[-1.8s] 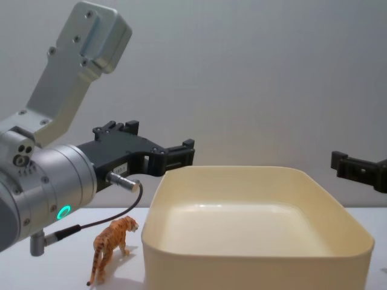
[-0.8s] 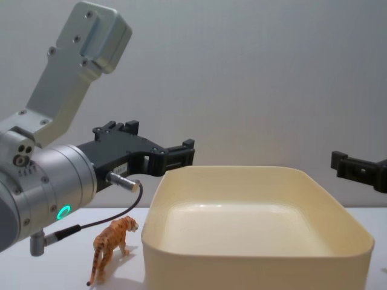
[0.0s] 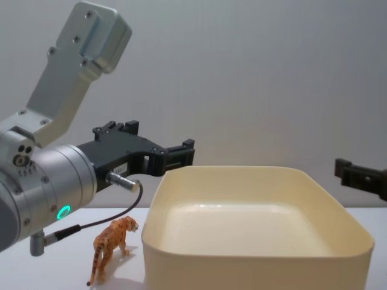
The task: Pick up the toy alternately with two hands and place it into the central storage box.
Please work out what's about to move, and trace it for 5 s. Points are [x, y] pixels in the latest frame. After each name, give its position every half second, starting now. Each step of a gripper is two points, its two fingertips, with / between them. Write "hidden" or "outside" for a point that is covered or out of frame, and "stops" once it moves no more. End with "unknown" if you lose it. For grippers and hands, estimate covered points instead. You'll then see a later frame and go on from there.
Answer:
yellow toy sheep: hidden hidden hidden hidden hidden hidden hidden hidden hidden [386, 124] [359, 152]
robot's right gripper: [341, 176]/outside outside outside outside outside outside outside outside outside outside [342, 156]/[359, 154]

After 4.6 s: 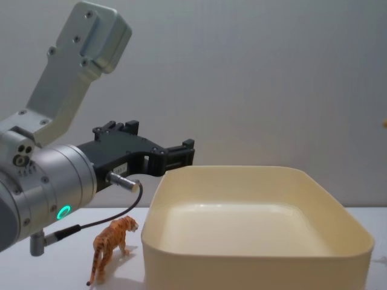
yellow toy sheep: [386, 124] [353, 159] [319, 194] [285, 228] stops
robot's right gripper: outside [321, 159]/[338, 157] [263, 169]/[295, 161] [306, 163]/[348, 155] [383, 168]/outside outside outside outside outside [385, 273]/outside outside

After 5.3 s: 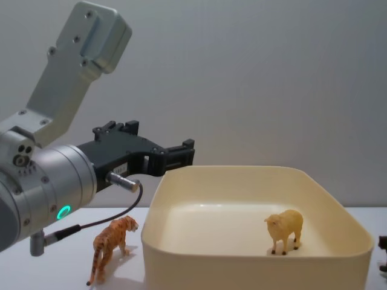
yellow toy sheep: [285, 228] [285, 228] [285, 228] [285, 227] [296, 242] [304, 256] stops
black toy animal: [386, 256] [357, 222] [328, 189] [288, 207] hidden hidden hidden hidden hidden hidden hidden
robot's left gripper: [133, 130]/[185, 149] [133, 130]/[185, 149] [133, 130]/[185, 149] [133, 130]/[185, 149] [133, 130]/[185, 149] [133, 131]/[184, 149] [111, 144]/[164, 159] [76, 187]/[131, 200] [56, 221]/[110, 235] [66, 229]/[116, 244] [68, 230]/[115, 244]
robot's right gripper: outside outside [344, 161]/[360, 156] [276, 151]/[296, 146] [252, 151]/[288, 142] [298, 154]/[339, 144] [319, 156]/[362, 146] [326, 157]/[369, 147] stops

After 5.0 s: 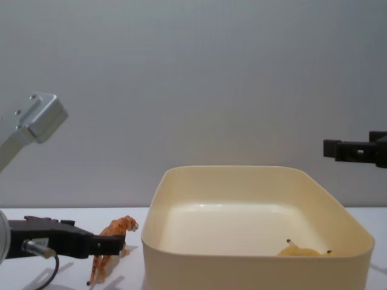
orange toy tiger: [112, 243] [112, 243] [109, 235] [105, 225] [100, 215] [98, 158] [129, 127] [173, 135] [218, 157] [249, 244] [249, 244]
robot's left gripper: [68, 230]/[115, 244] [76, 233]/[121, 246] [88, 235]/[126, 247] [99, 238]/[117, 244] [88, 212]/[101, 215] [86, 155]/[100, 159] [118, 123]/[132, 125] [164, 124]/[177, 127] [211, 135]/[226, 139] [232, 139]/[265, 149] [238, 140]/[275, 152]

